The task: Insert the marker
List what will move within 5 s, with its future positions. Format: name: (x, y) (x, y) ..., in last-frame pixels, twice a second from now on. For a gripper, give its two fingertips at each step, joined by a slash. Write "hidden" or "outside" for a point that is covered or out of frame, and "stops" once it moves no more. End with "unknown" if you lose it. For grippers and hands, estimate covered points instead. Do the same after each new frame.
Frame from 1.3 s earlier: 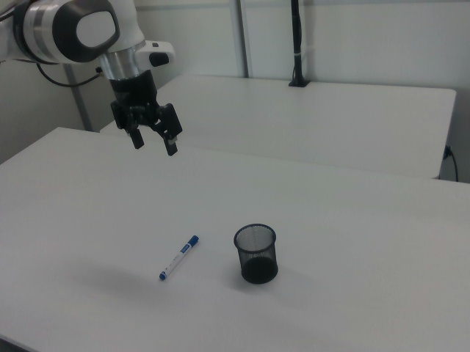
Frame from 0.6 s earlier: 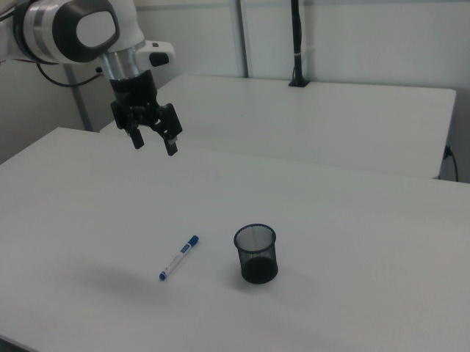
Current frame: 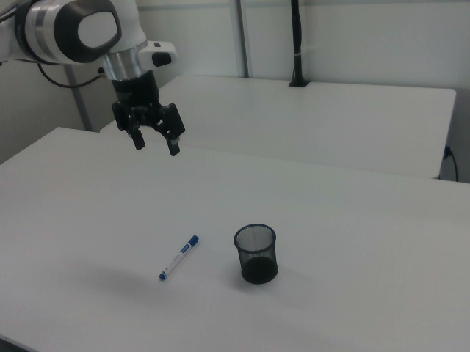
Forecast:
blue and white marker: (179, 257) (179, 257) (179, 257) (179, 257) (179, 257) (194, 226) (210, 195) (224, 183) (238, 198) (252, 213) (260, 226)
gripper: (176, 154)/(144, 149) (200, 182)/(166, 182) (208, 216)/(178, 214) (202, 241)/(175, 235) (201, 246)/(182, 240) (200, 236)/(194, 234) (218, 180)/(212, 177) (258, 157)/(252, 154) (276, 179)/(270, 177) (271, 198)/(265, 196) (270, 202)/(264, 200)

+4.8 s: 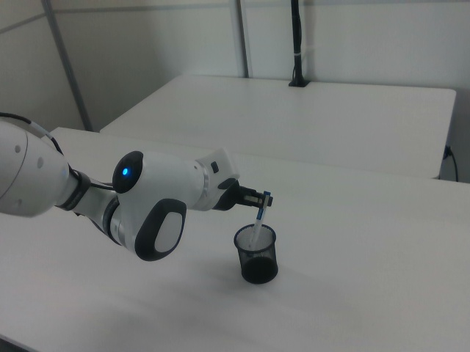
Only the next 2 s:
blue and white marker: (259, 221) (260, 232) (256, 245) (253, 252) (253, 252)
gripper: (270, 201)/(264, 199) (271, 202)/(263, 200) (280, 197)/(256, 188) (274, 177)/(245, 167) (228, 149)/(199, 140)

